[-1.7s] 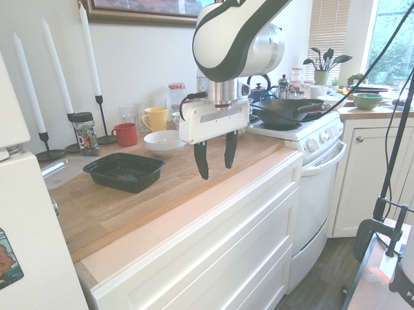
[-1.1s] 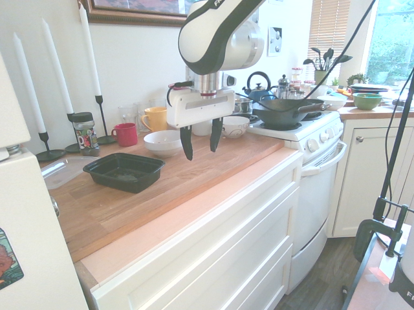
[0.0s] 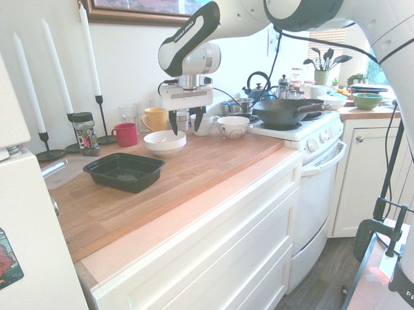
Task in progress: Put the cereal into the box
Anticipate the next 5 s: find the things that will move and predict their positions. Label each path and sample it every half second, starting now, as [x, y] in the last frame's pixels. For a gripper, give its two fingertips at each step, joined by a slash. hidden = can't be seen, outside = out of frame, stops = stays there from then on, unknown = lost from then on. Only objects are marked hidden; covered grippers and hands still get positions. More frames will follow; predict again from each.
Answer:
white bowl: [165, 143] [165, 143] [164, 143] [163, 143] [161, 143] [158, 139] [157, 129] [149, 115] [134, 112] [124, 129] [119, 135]
cereal: hidden hidden hidden hidden [156, 145] [154, 144] [153, 134] [146, 121] [132, 118] [124, 135] [121, 143]
gripper: [194, 129]/[175, 133] [196, 139]/[177, 142] [193, 146]/[174, 148] [188, 148]/[170, 149] [182, 147]/[173, 148] [174, 139]/[172, 140] [173, 124]/[172, 124] [170, 110]/[168, 110] [149, 105]/[147, 106] [143, 118]/[141, 118] [136, 118]/[135, 119]

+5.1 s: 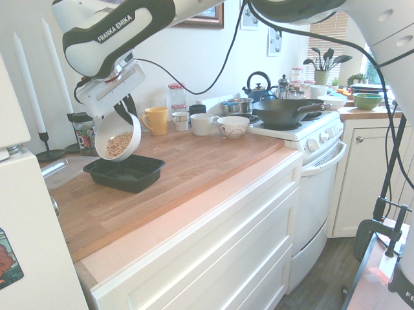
cereal: [120, 145] [125, 148] [127, 150] [124, 150] [123, 154] [125, 163] [124, 167] [124, 170] [123, 173] stops
gripper: [134, 118]/[133, 119] [140, 116]/[138, 117] [134, 117]/[134, 119] [129, 114]/[128, 115] [125, 113]/[124, 114] [127, 113]/[127, 114] [122, 111]/[121, 113] [121, 112]/[121, 114] [117, 111]/[117, 113] [114, 107]/[114, 109] [116, 108]/[116, 110]

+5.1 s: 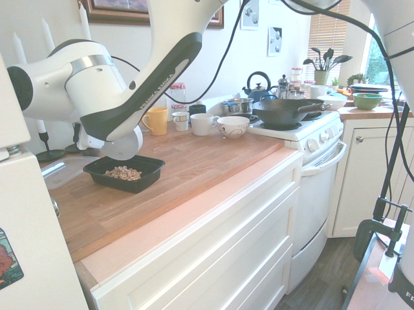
white bowl: [120, 136] [117, 133] [120, 127] [132, 121] [153, 128] [167, 135] [173, 138] [174, 140] stops
gripper: [118, 109]/[118, 111] [127, 106]/[126, 107] [134, 111]/[132, 112] [154, 112]/[152, 112] [170, 123]/[169, 123] [184, 135]/[182, 135] [189, 137]/[188, 137] [189, 144]/[187, 143] [186, 144]/[184, 144] [185, 146]/[176, 144] [189, 144]/[173, 144]

